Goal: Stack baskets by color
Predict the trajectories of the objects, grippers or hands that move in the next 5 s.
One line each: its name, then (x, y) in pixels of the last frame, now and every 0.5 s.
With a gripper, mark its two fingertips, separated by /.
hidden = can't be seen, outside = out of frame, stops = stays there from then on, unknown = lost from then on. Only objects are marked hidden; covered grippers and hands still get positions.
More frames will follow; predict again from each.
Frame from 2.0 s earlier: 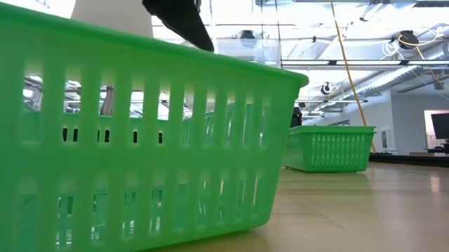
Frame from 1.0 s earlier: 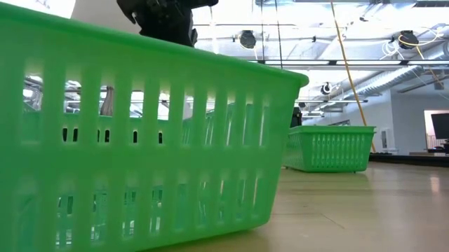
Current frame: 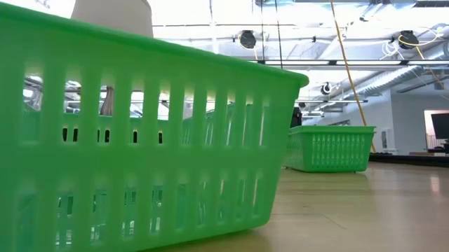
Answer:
black slotted basket: hidden hidden hidden hidden hidden hidden (388, 35) (329, 25) (298, 24) (284, 24) (279, 22)
robot's right gripper: outside outside outside outside outside outside outside outside outside (295, 10)/(294, 10) (286, 3)/(286, 4)

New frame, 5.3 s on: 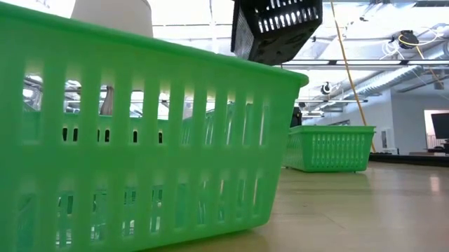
black slotted basket: (276, 21) (249, 21) (191, 6) (144, 24) (126, 67) (119, 103) (119, 117) (118, 132) (117, 145) stops
robot's left gripper: outside outside outside outside (106, 33)/(105, 33) (99, 75)/(97, 76) (100, 81)/(96, 82) (100, 89)/(97, 89) (105, 80)/(91, 80) (54, 8)/outside outside

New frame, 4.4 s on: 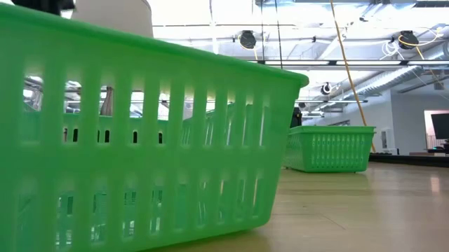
robot's left gripper: (68, 23)/(55, 6) (2, 0)/outside outside outside outside outside outside outside outside outside outside

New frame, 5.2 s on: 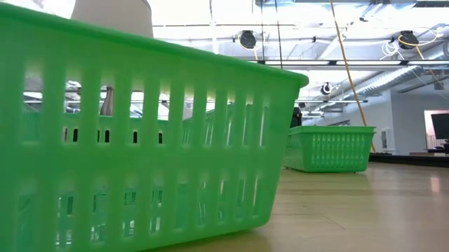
clear plastic bin: hidden (62, 13) (109, 21) (169, 31) (206, 56) (214, 91) (213, 85) (213, 92) (215, 120) stops
robot's left gripper: outside outside outside outside (226, 10)/(226, 10) (235, 42)/(235, 42) (230, 34)/(230, 34) (231, 39)/(231, 38) (232, 18)/(236, 4) outside outside

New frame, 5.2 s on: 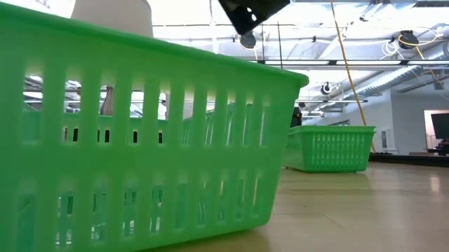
green slotted basket: (139, 137) (139, 137) (155, 125) (190, 68) (241, 25) (298, 7) (312, 22) (312, 74) (313, 102) (316, 113) (319, 124)
robot's right gripper: outside (265, 3)/(216, 50) (271, 70)/(227, 95) (254, 9)/(250, 13) outside outside (339, 5)/(339, 5) (332, 70)/(332, 70) (335, 98)/(335, 98) (337, 102)/(337, 102) (342, 113)/(338, 112)

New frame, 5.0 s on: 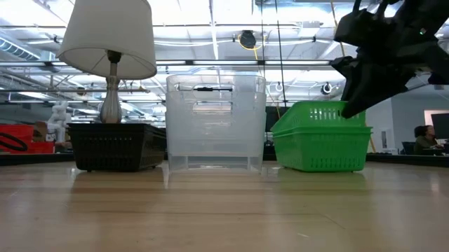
green slotted basket: (319, 124) (321, 143) stops
robot's left gripper: outside outside outside (171, 1)/outside (140, 17)/(134, 9) (122, 29)/(122, 28) (115, 33)/(114, 32) (111, 36)/(111, 36) (108, 41)/(107, 40) (109, 41)/(109, 41) (107, 33)/(107, 33)
robot's right gripper: (342, 113)/(338, 112) (337, 76)/(328, 80) (340, 31)/(337, 34) (350, 31)/(350, 31) (357, 44)/(356, 44) (365, 42)/(365, 42) (362, 58)/(362, 58) (363, 59)/(363, 59) (364, 59)/(364, 59) (369, 48)/(369, 48) (354, 57)/(354, 57)

